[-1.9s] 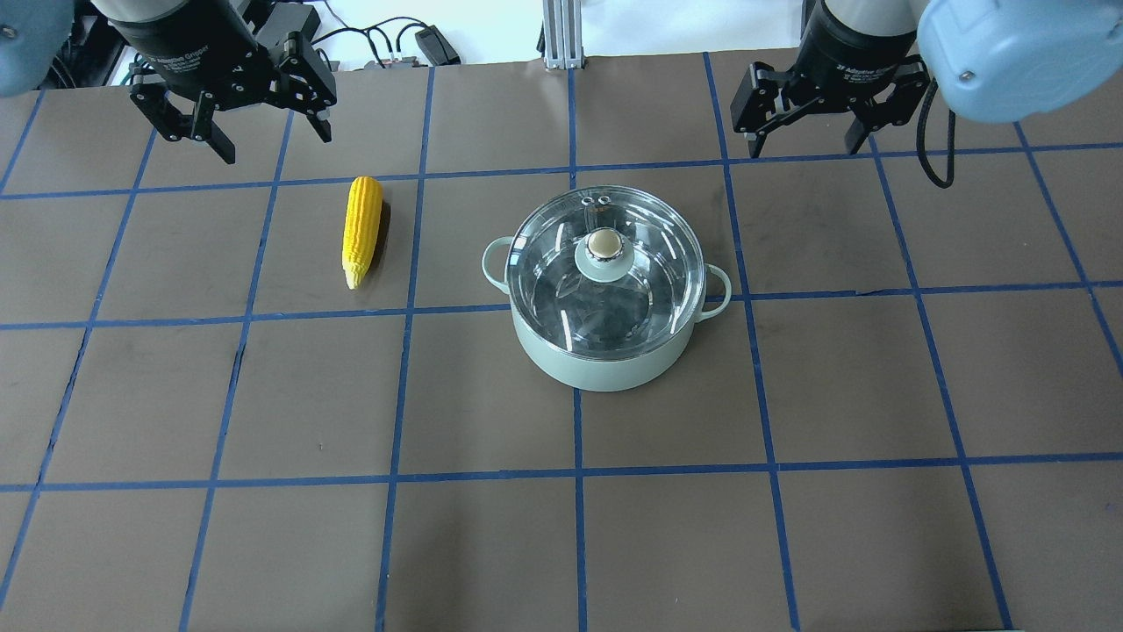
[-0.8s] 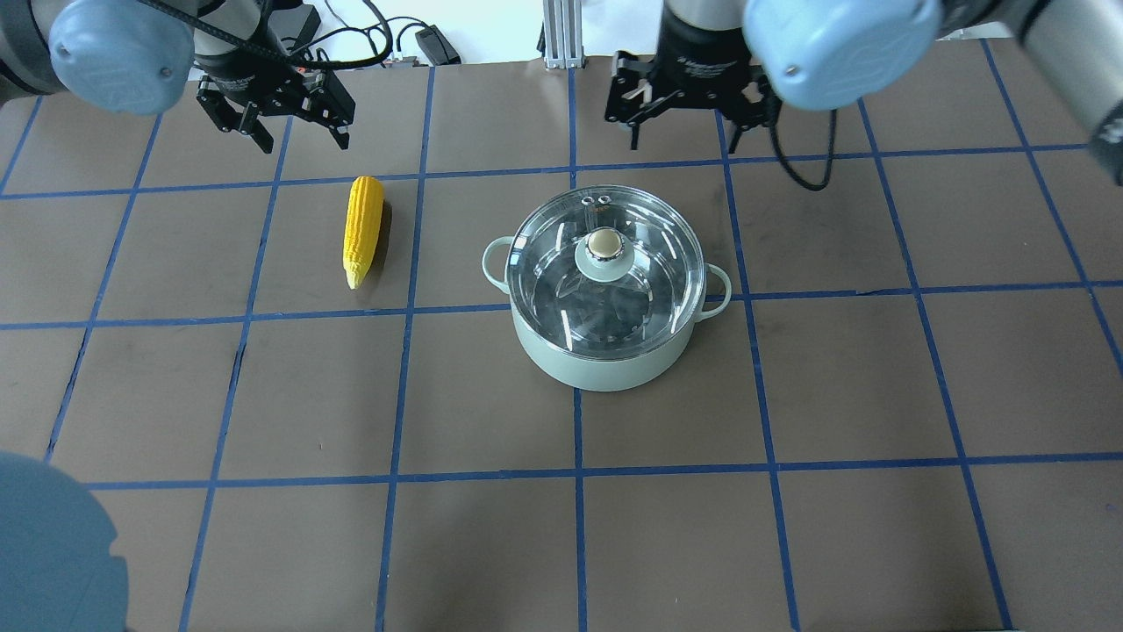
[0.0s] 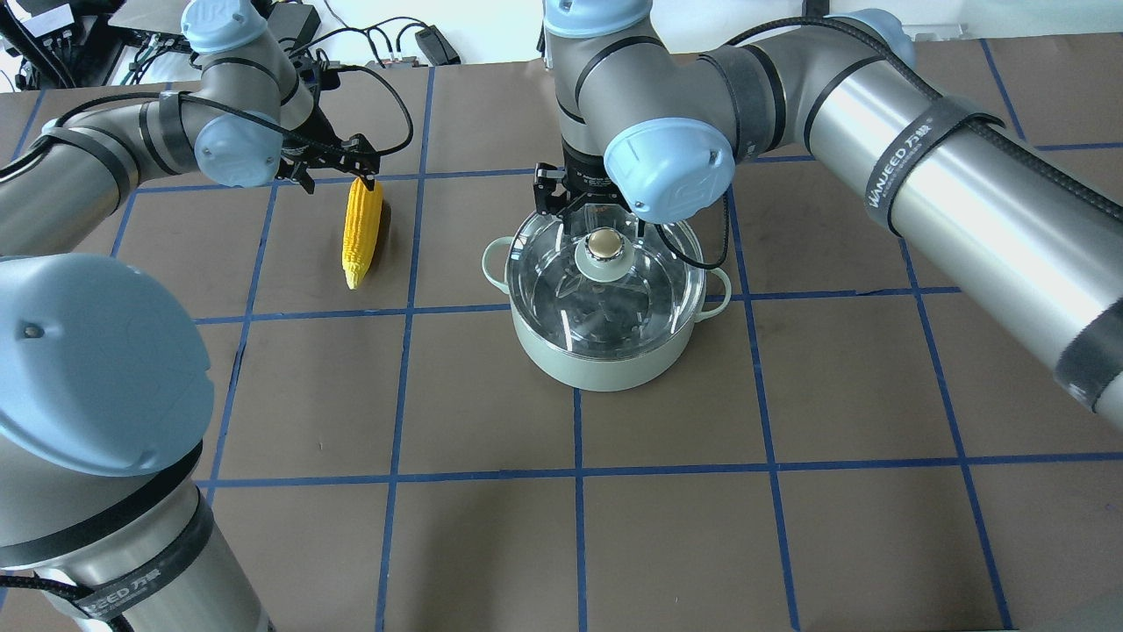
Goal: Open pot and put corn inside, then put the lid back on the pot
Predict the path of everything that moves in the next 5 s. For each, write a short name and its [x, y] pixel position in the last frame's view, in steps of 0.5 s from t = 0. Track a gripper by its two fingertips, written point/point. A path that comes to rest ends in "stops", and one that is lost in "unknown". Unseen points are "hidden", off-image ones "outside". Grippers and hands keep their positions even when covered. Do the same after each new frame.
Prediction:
yellow corn cob: [361, 230] [362, 230] [362, 233] [359, 234] [383, 225] [514, 221] [595, 238] [603, 253] [609, 265] [615, 278] [620, 287]
glass pot lid with knob: [605, 270] [605, 270] [604, 267] [654, 242] [796, 196] [909, 202] [921, 206] [940, 208] stops
robot's left gripper: [315, 190]/[370, 186] [345, 212]/[397, 208] [359, 214]/[387, 211] [343, 210]/[366, 209] [382, 203]/[408, 201] [507, 190]/[535, 186] [583, 209]/[611, 204] [589, 226]/[615, 222] [596, 235]/[622, 230] [595, 245]/[632, 238] [580, 221]/[650, 205]
robot's right gripper: [569, 232]/[637, 235] [572, 240]/[636, 242] [581, 247]/[618, 249] [600, 213]/[640, 213] [785, 158]/[832, 156] [888, 166]/[936, 159] [897, 169]/[946, 161] [920, 172]/[970, 162] stops

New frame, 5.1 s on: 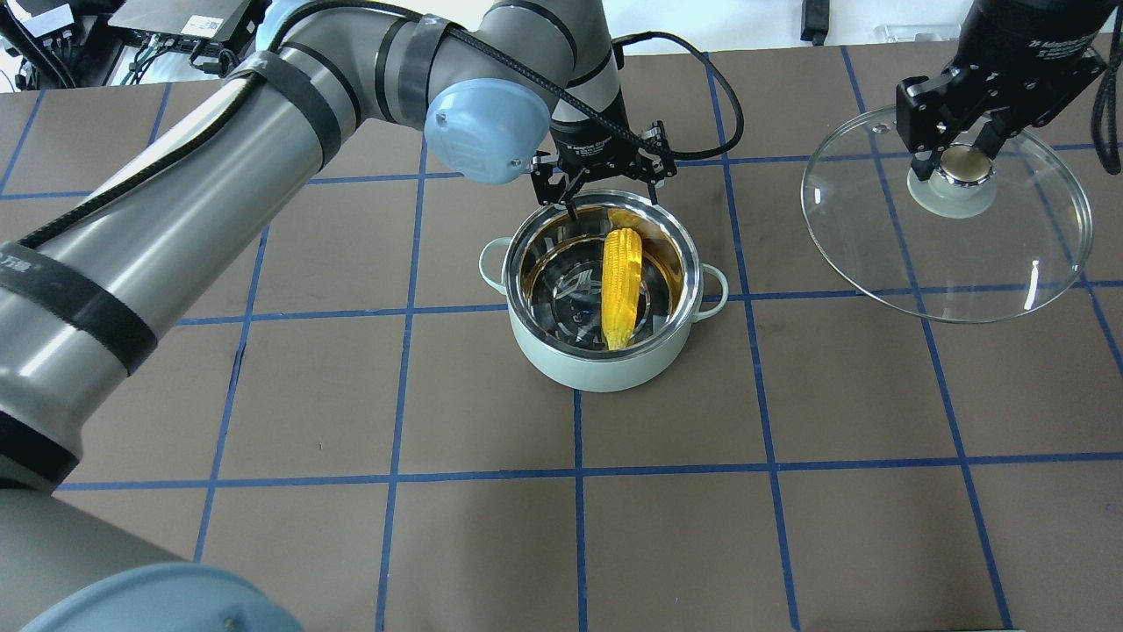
glass pot lid with knob: [946, 212] [933, 211] [705, 221] [624, 253] [611, 270] stops
robot's left gripper: [578, 215]/[650, 199] [492, 162]/[569, 141] [251, 78]/[342, 56] [229, 148]/[322, 128] [222, 161]/[317, 143] [231, 166]/[325, 154] stops
robot's right gripper: [919, 176]/[970, 166] [913, 175]/[964, 165] [686, 186]/[730, 182] [594, 226]/[633, 228] [592, 244]/[629, 246] stops

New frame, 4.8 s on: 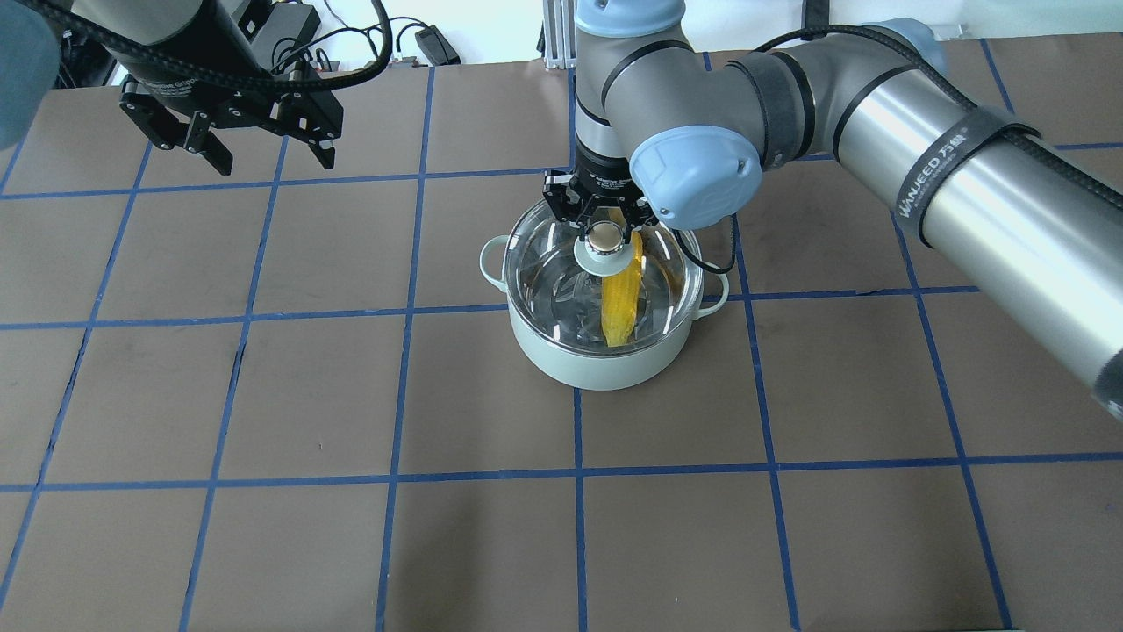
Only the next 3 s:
robot's right gripper: [584, 239]/[621, 242] [588, 239]/[625, 240] [590, 241]/[628, 242] [586, 243]/[642, 244] [590, 212]/[670, 214] [665, 204]/[758, 206] [759, 172]/[852, 168]

